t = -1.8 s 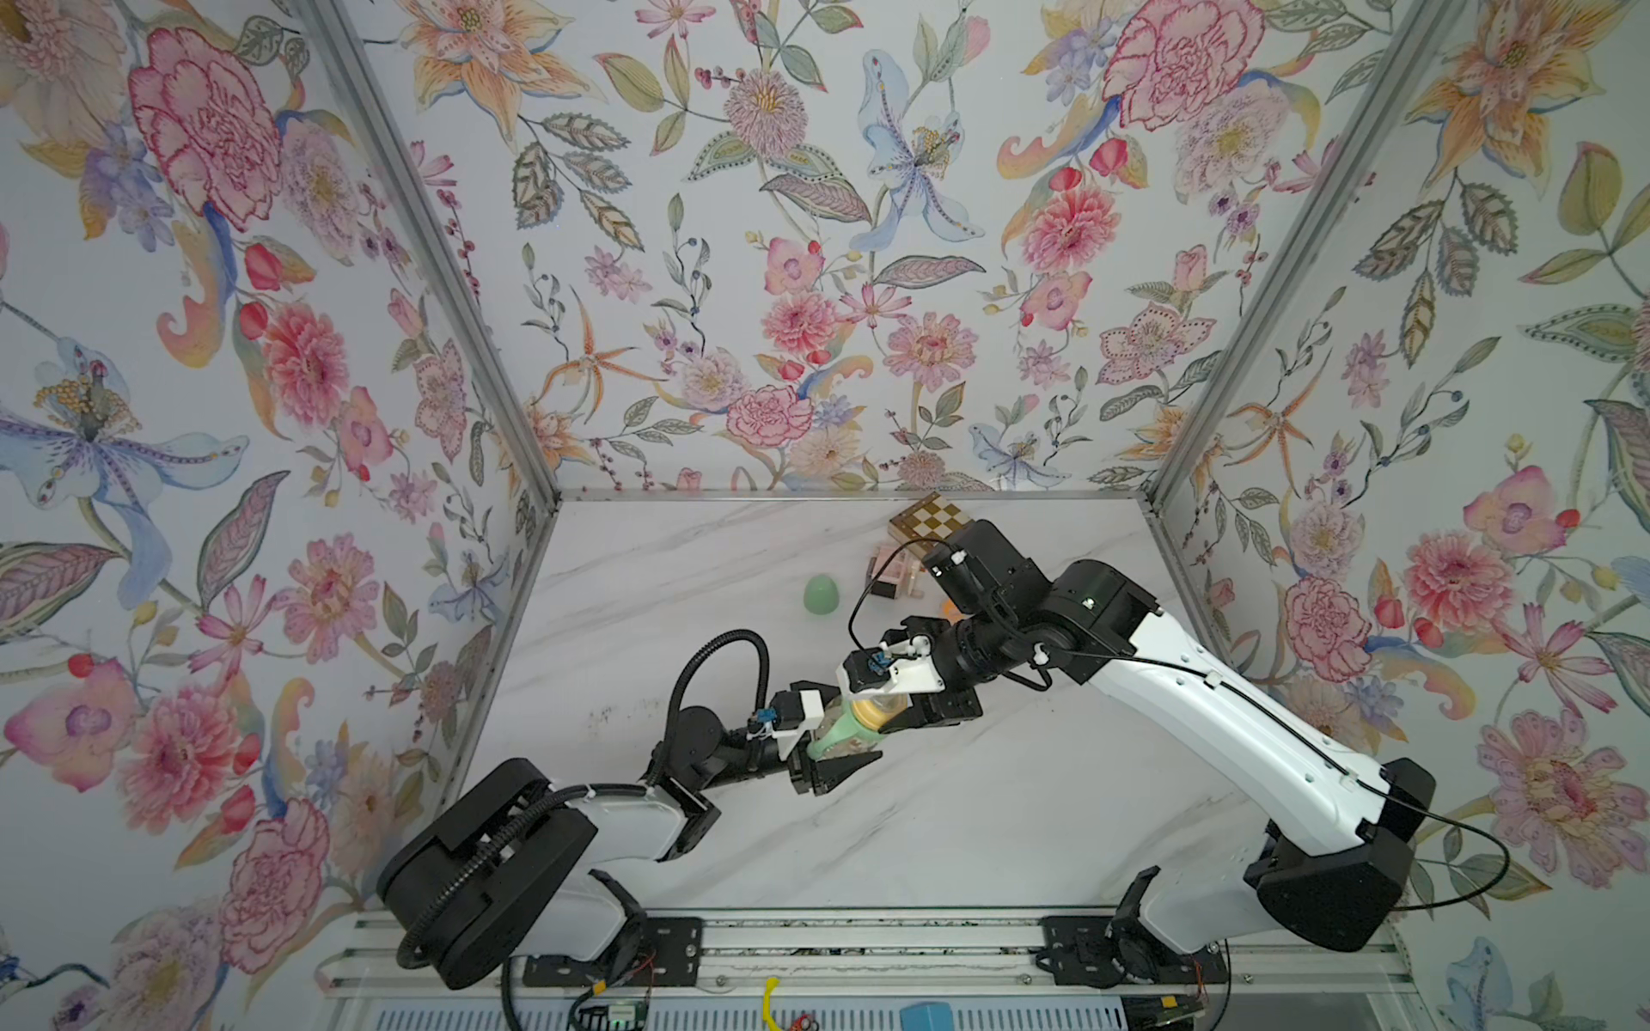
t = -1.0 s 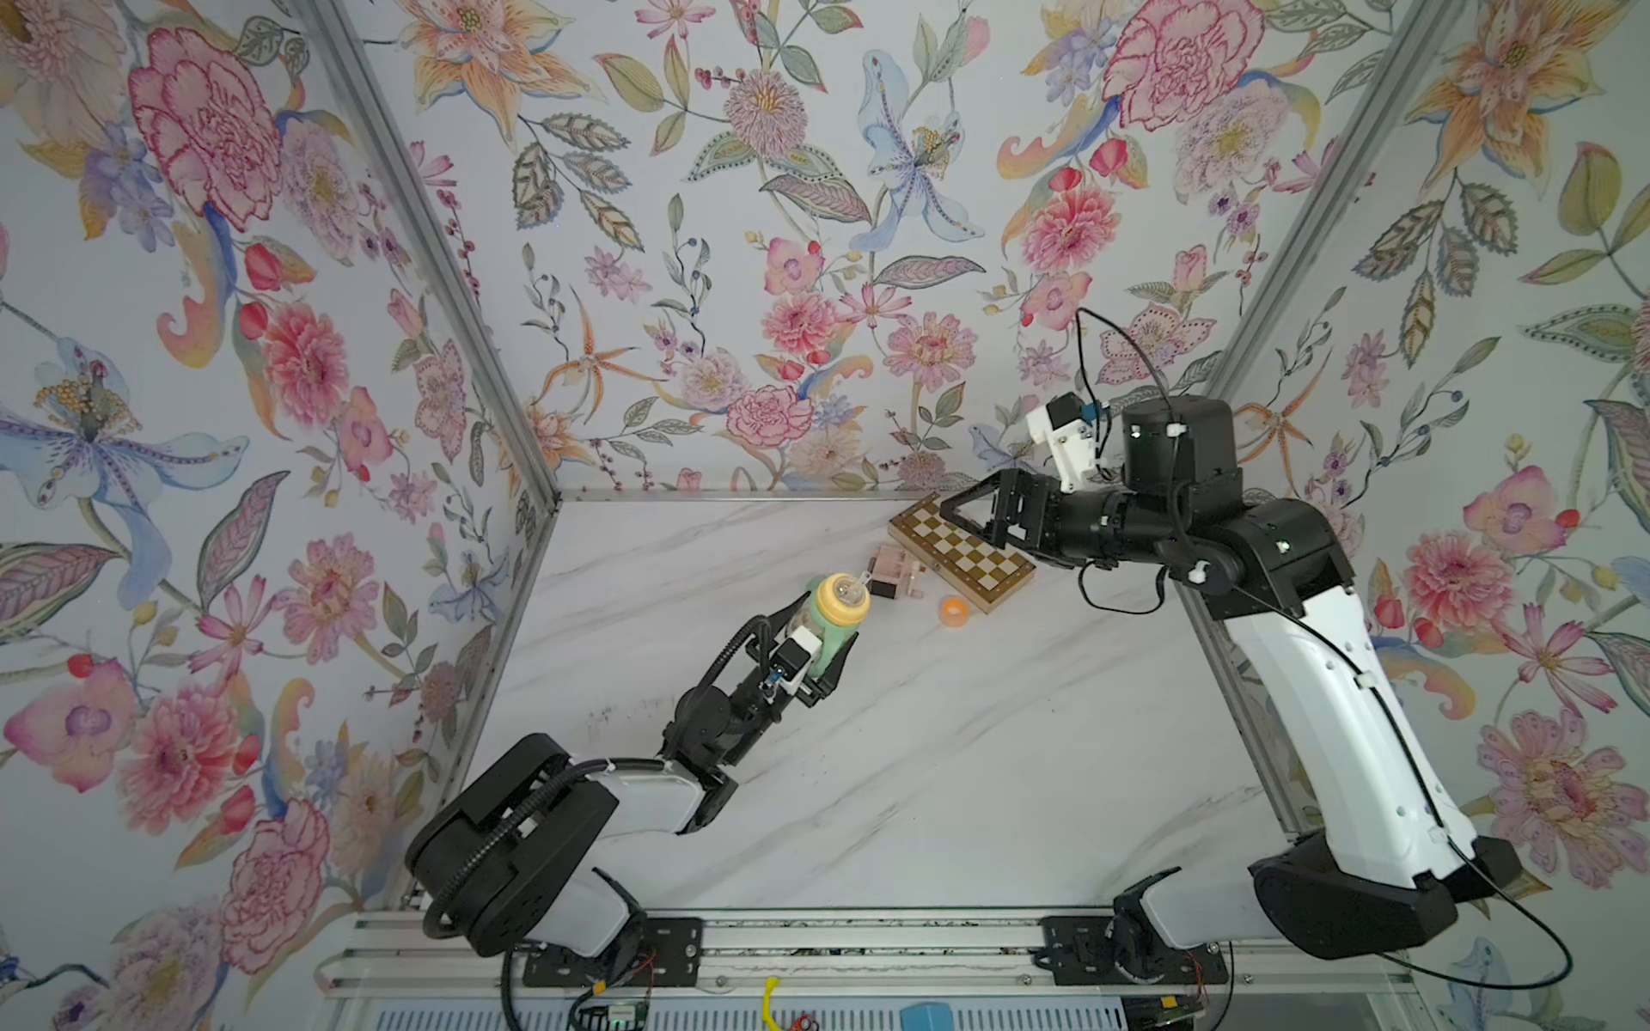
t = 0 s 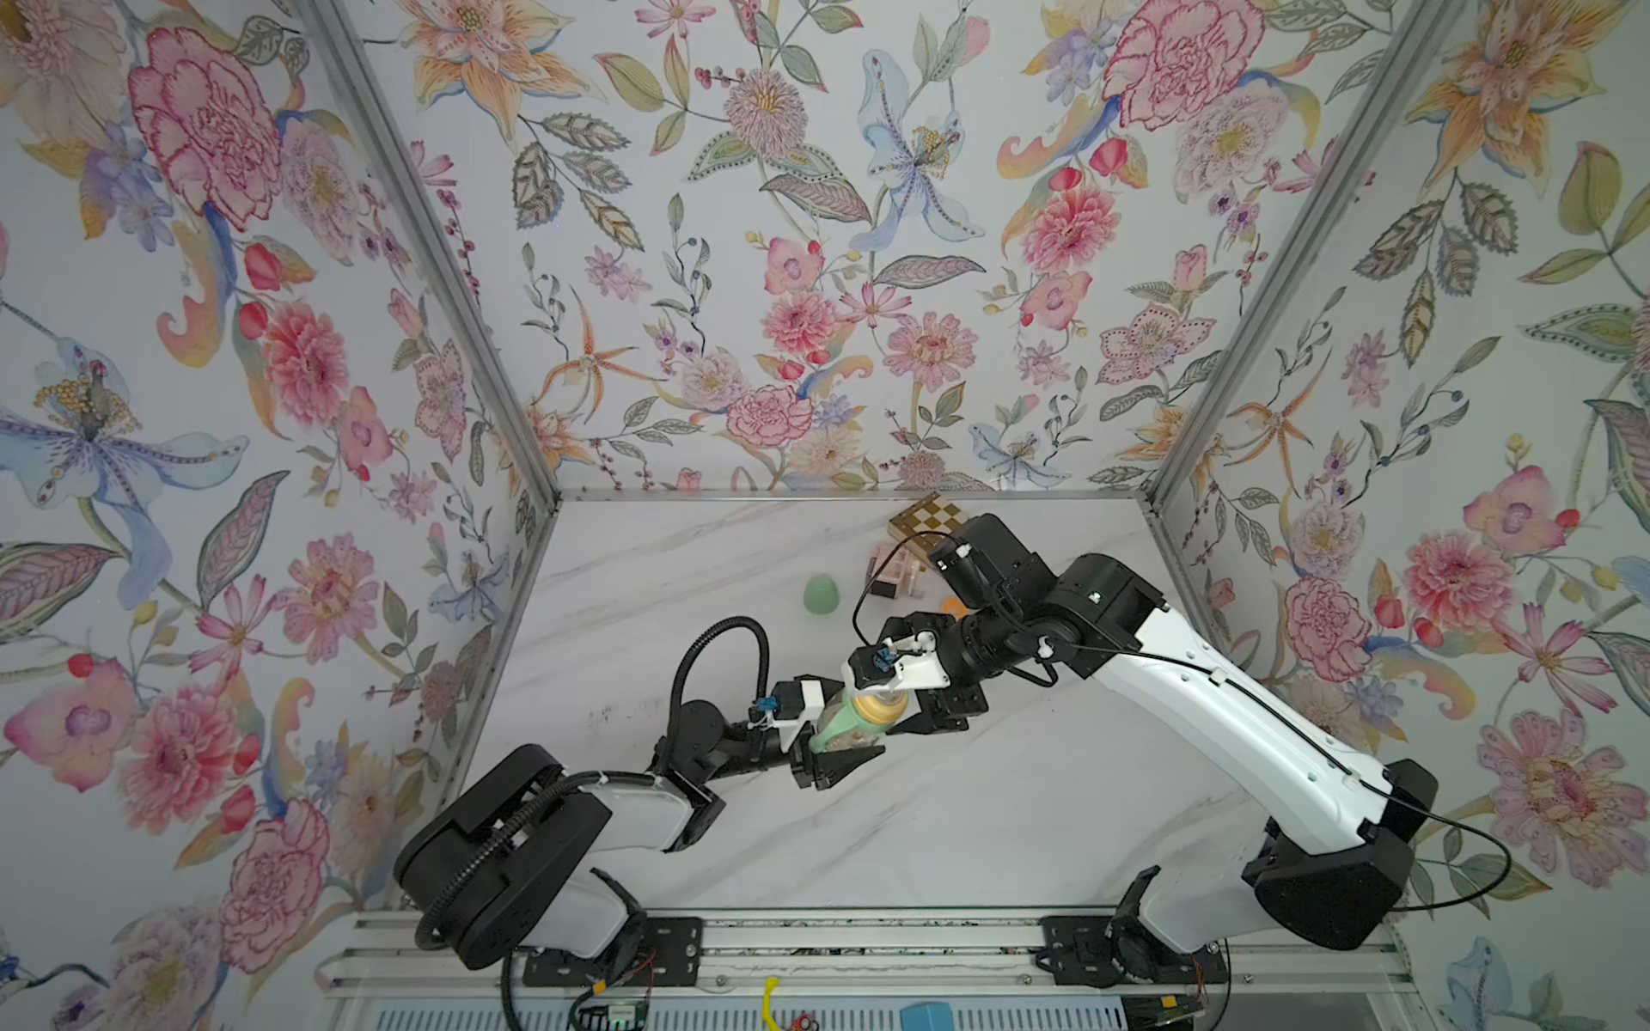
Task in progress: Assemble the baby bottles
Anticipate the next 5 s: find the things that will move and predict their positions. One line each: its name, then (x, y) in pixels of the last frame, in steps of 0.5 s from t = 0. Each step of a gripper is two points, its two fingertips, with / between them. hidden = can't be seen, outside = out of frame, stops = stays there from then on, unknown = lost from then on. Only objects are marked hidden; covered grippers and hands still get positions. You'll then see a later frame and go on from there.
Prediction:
baby bottle with green handles: (848, 727) (846, 714) (812, 640) (844, 690) (853, 712) (851, 709) (818, 640) (833, 665) (858, 709) stops
yellow nipple ring: (882, 704) (876, 687) (836, 597) (882, 661) (890, 683) (886, 680) (844, 599) (867, 632) (900, 686) stops
robot's left gripper: (873, 693)/(884, 747) (865, 678)/(883, 729) (793, 595)/(839, 626) (862, 663)/(876, 716) (872, 682)/(881, 735) (873, 683)/(882, 736) (804, 603)/(847, 635) (849, 644)/(871, 695) (874, 687)/(882, 736) stops
robot's right gripper: (890, 730)/(871, 666) (875, 710)/(870, 661) (894, 526)/(942, 545) (935, 695)/(943, 607) (903, 718)/(887, 646) (897, 710)/(885, 659) (896, 553)/(936, 570) (942, 647)/(970, 584) (927, 711)/(918, 626) (911, 721)/(898, 650) (903, 713)/(894, 663)

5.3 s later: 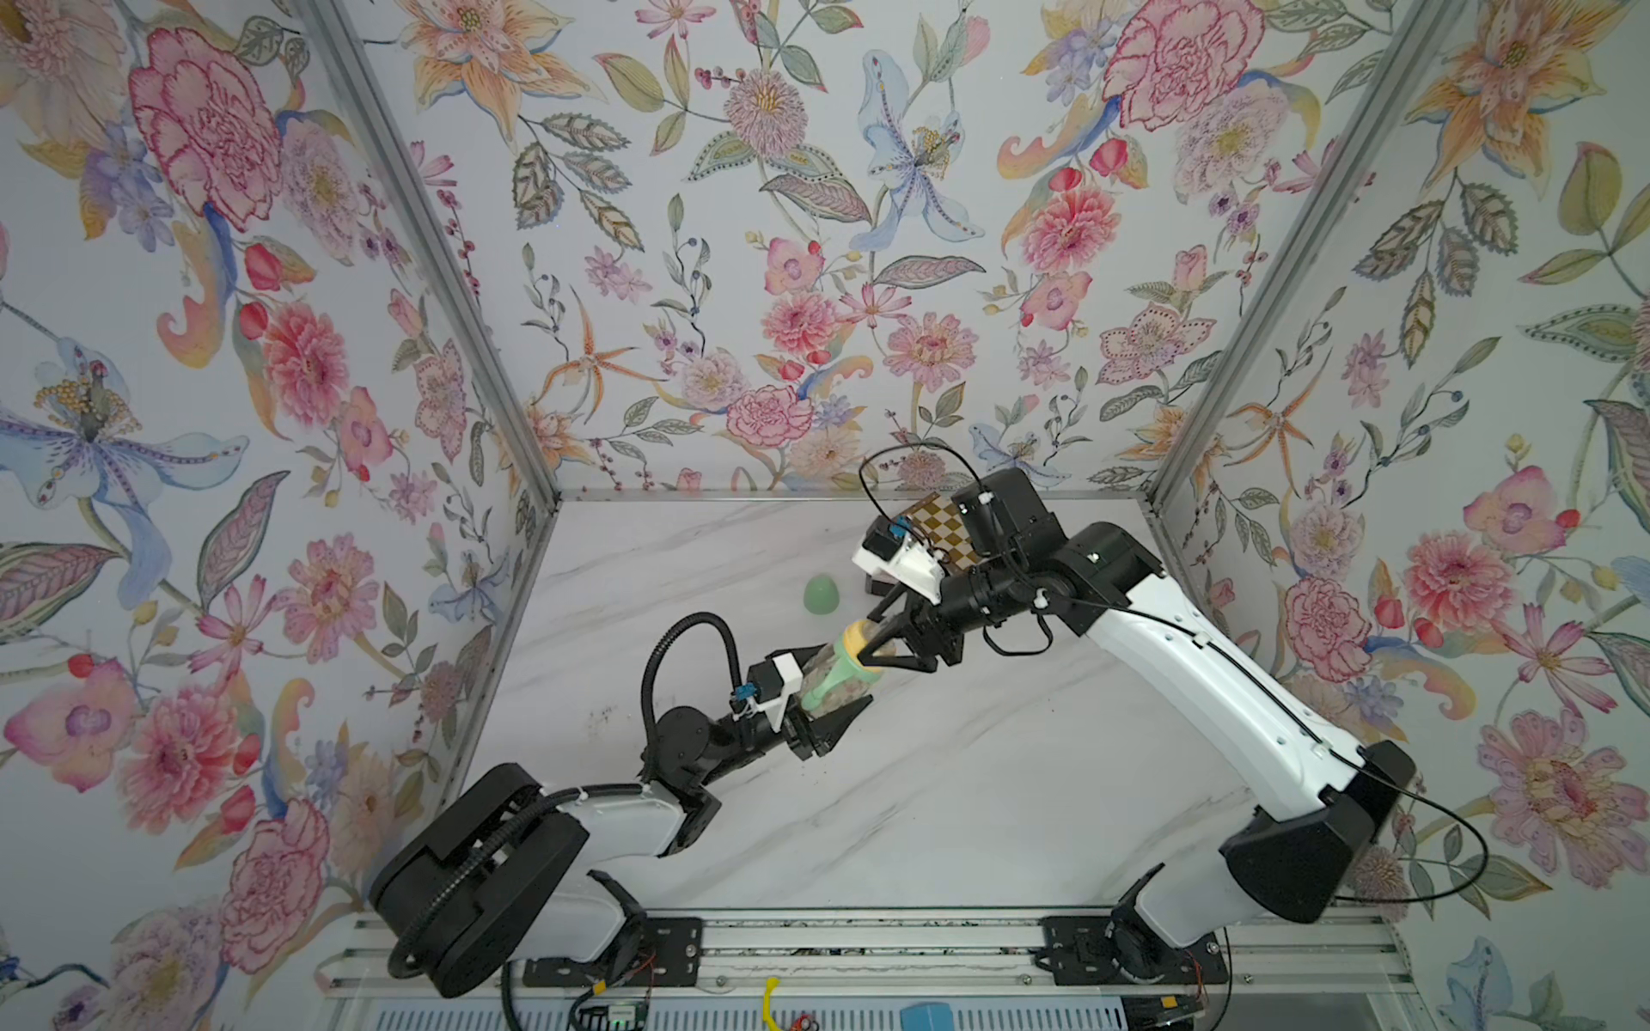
baby bottle with green handles: (835, 678) (820, 672) (805, 665) (806, 667) (813, 670) (817, 672) (819, 676) (806, 677) (766, 675) (739, 689) (723, 699)
yellow nipple ring: (864, 642) (849, 636) (834, 629) (829, 629) (830, 631) (830, 636) (833, 641) (822, 642) (781, 637) (750, 646) (731, 652)
robot's left gripper: (847, 649)/(872, 696) (801, 626)/(843, 665) (801, 626)/(843, 665) (804, 629)/(846, 668) (810, 621)/(852, 659) (820, 626)/(860, 665) (827, 631)/(865, 671) (817, 623)/(855, 663) (773, 630)/(813, 675) (719, 654)/(763, 695) (723, 653)/(767, 691)
robot's right gripper: (860, 656)/(870, 624) (860, 570)/(896, 589) (821, 606)/(868, 612) (798, 636)/(841, 636) (806, 631)/(842, 627) (808, 638)/(849, 630) (798, 654)/(856, 634) (862, 598)/(925, 581) (920, 576)/(976, 577) (793, 567)/(841, 558) (788, 595)/(831, 582)

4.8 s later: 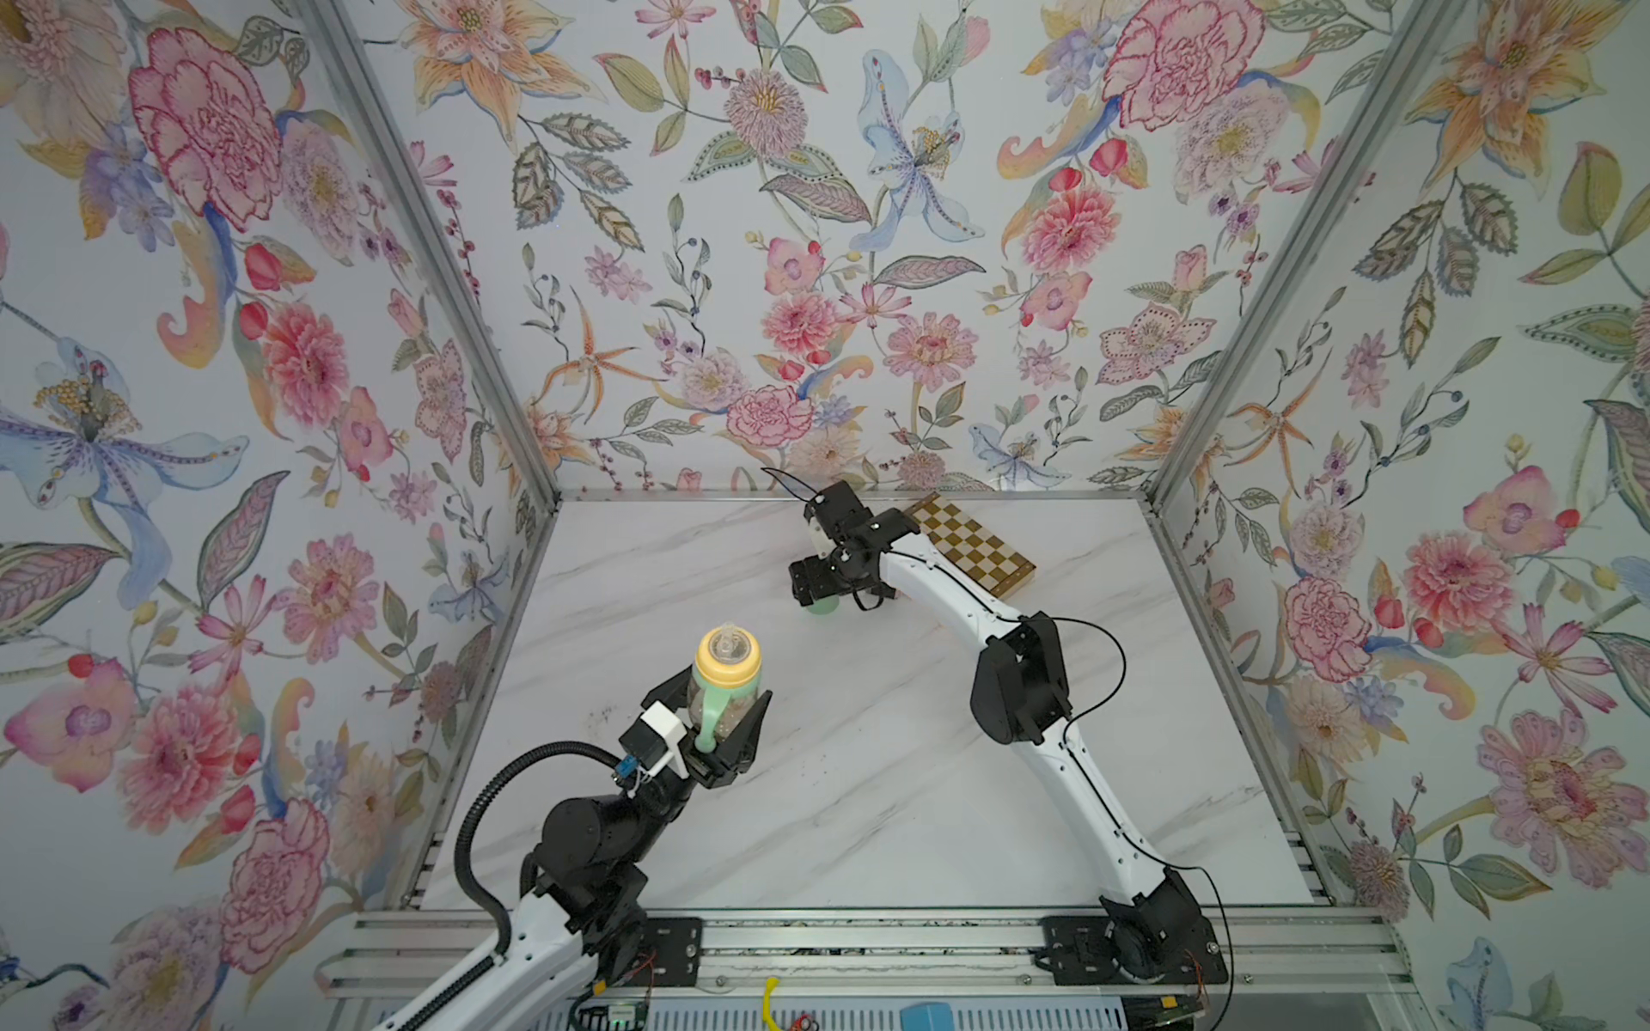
baby bottle with green handles: (722, 699) (724, 699) (723, 697) (739, 691) (788, 676) (824, 666) (828, 670) stops
yellow nipple ring: (730, 652) (732, 652) (731, 652) (748, 648) (803, 638) (843, 631) (848, 637) (851, 637) stops
green dome cap: (820, 593) (820, 593) hidden hidden hidden (917, 586) (882, 601) (881, 599) (864, 621) stops
robot's left gripper: (722, 653)/(766, 692) (724, 655)/(768, 692) (722, 655)/(766, 691) (732, 650)/(776, 685) (798, 639)/(834, 681) (835, 634)/(864, 680) (837, 636)/(866, 682) stops
robot's right gripper: (794, 592)/(839, 579) (793, 597)/(831, 584) (800, 598)/(829, 587) (830, 622)/(858, 610) (902, 586)/(936, 574) (877, 605)/(904, 588) (859, 611)/(884, 593) (862, 610)/(887, 590) (841, 633)/(867, 613) (844, 645)/(870, 621) (848, 646)/(874, 622)

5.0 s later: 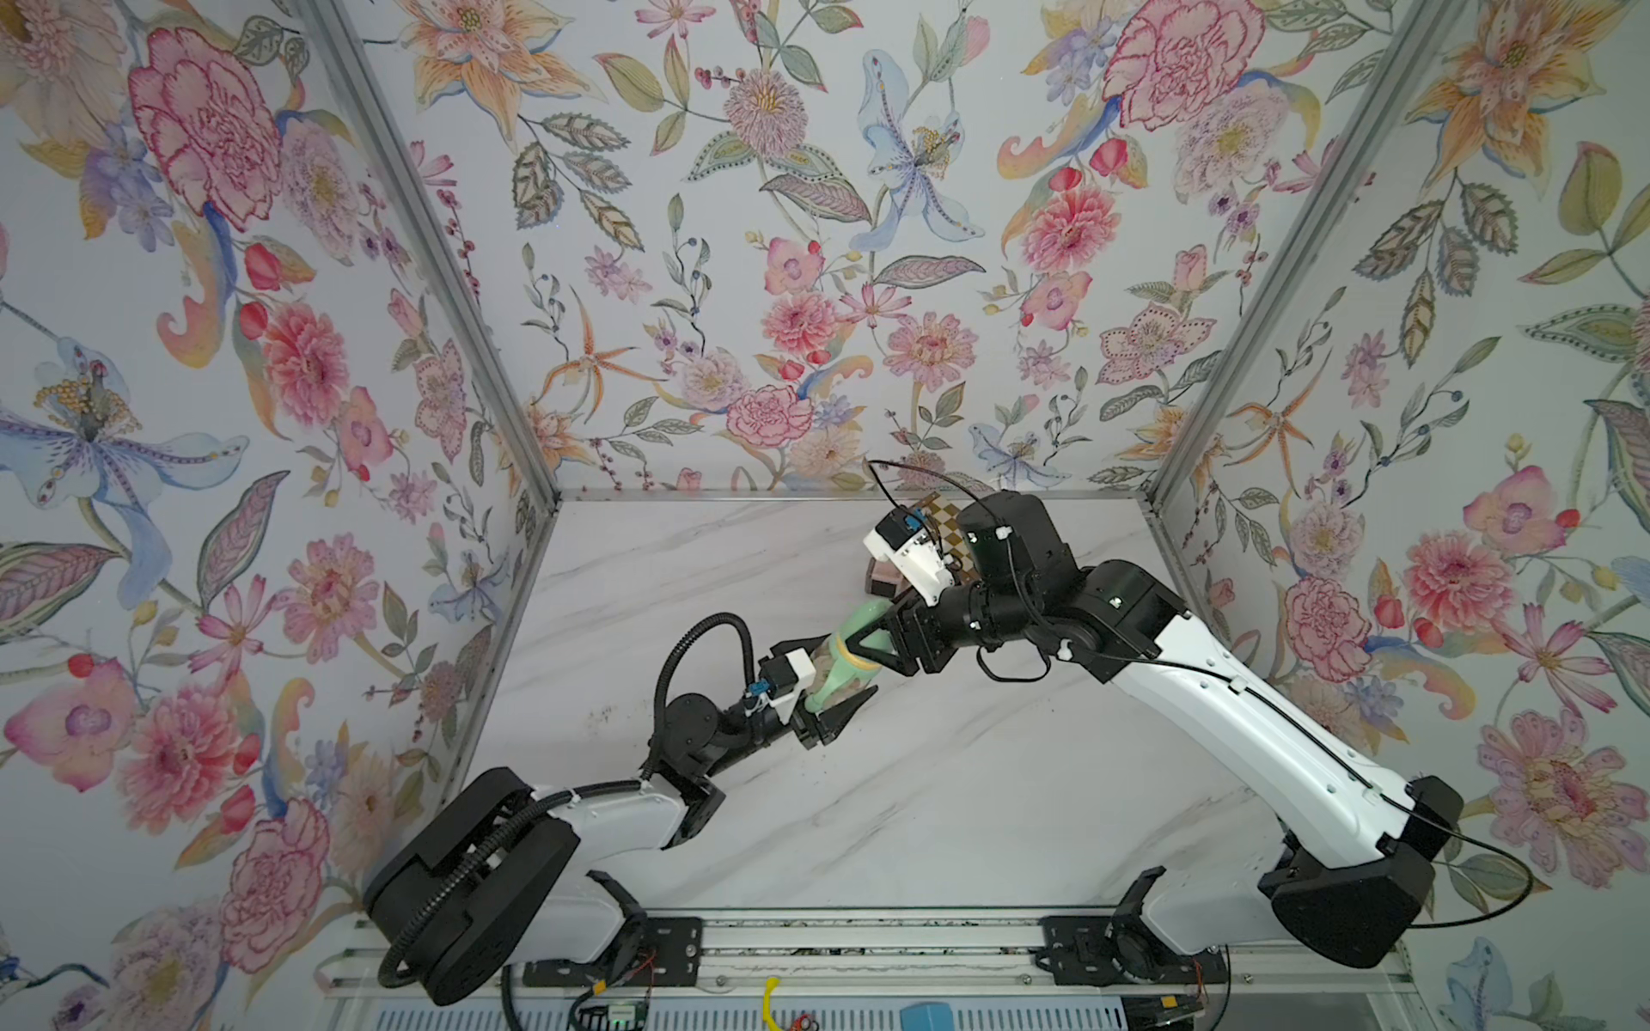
baby bottle with green handles: (835, 675) (838, 675) (838, 673) (838, 673) (845, 678) (854, 685) (864, 693) (877, 703) (891, 718) stops
green dome cap: (871, 629) (869, 631) (855, 634) (853, 634) (867, 640) (883, 646) (894, 659) (898, 680) (896, 692) stops
robot's left gripper: (850, 637)/(877, 685) (848, 635)/(875, 682) (847, 630)/(878, 676) (837, 626)/(874, 668) (859, 634)/(886, 684) (874, 646)/(895, 697) (879, 650)/(898, 701) (866, 673)/(898, 725) (814, 707)/(856, 749) (765, 647)/(821, 691) (741, 642)/(804, 679)
robot's right gripper: (849, 646)/(874, 622) (835, 656)/(866, 627) (816, 635)/(852, 615) (821, 638)/(864, 624) (859, 677)/(889, 644) (854, 675)/(872, 633) (859, 672)/(875, 638) (872, 687)/(899, 660) (881, 706)/(913, 687) (865, 699)/(899, 683) (853, 711)/(910, 685)

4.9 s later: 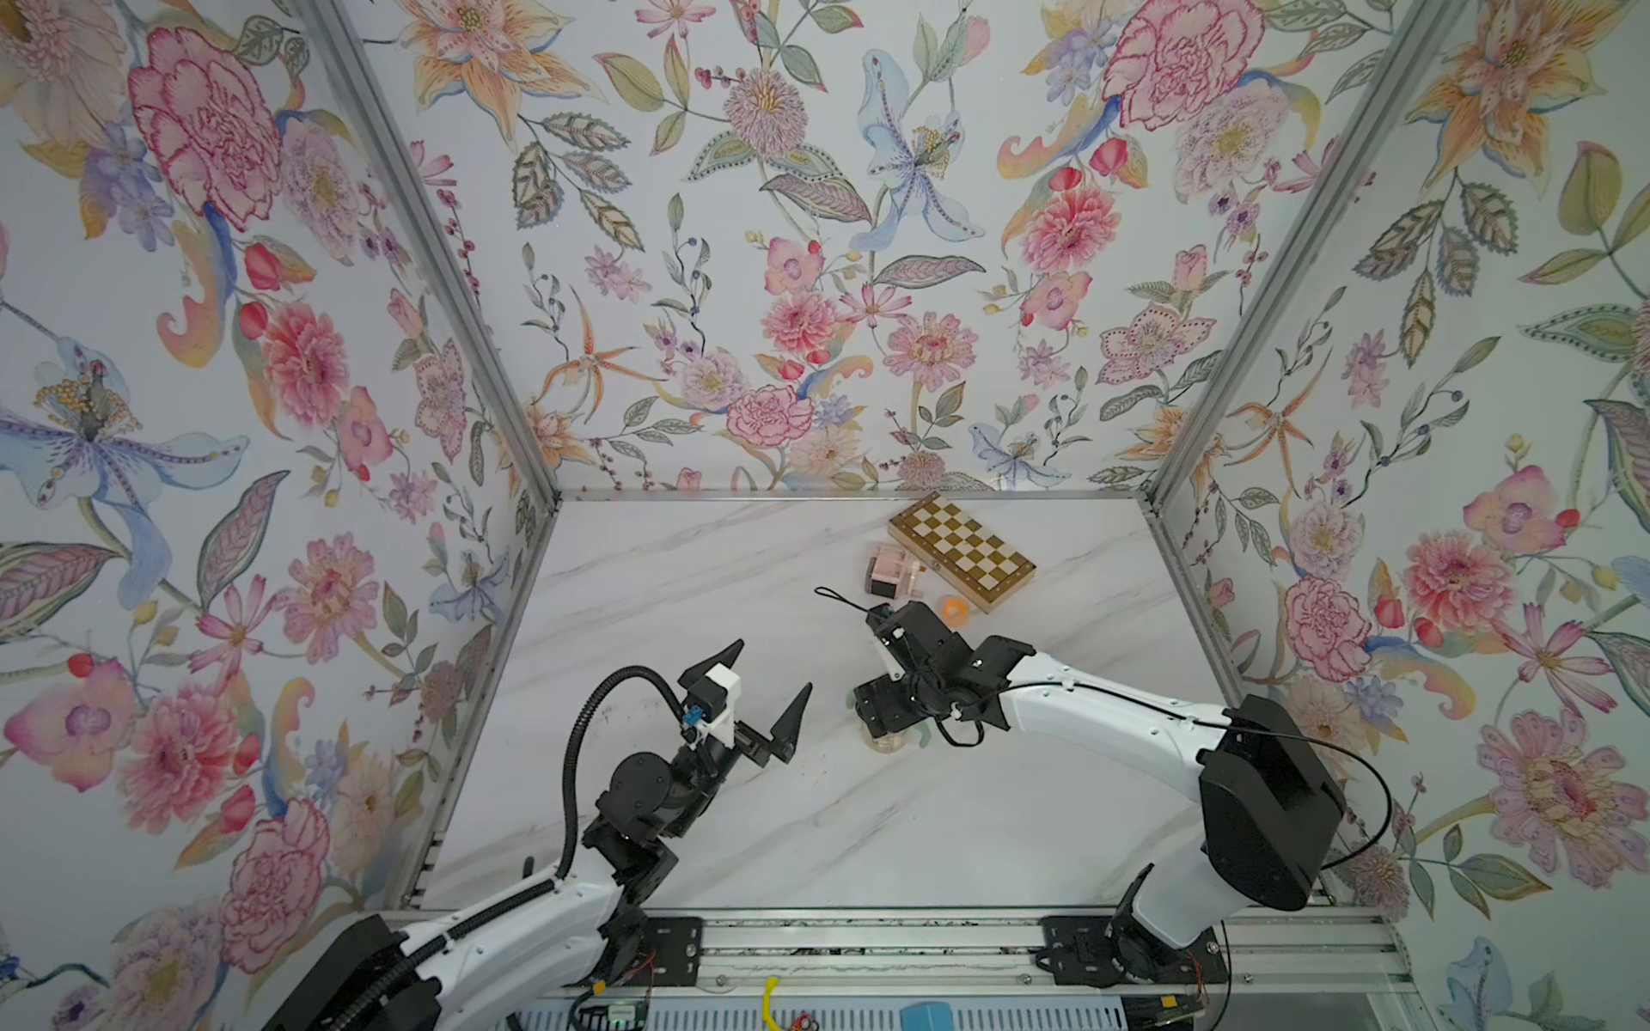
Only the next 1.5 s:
robot's left gripper: (747, 642)/(809, 681) (685, 626)/(759, 643) (599, 665)/(668, 660) (599, 617)/(666, 614)
robot's right gripper: (859, 710)/(910, 687) (880, 654)/(943, 629) (1062, 707)/(1131, 711) (1067, 631)/(1134, 639)

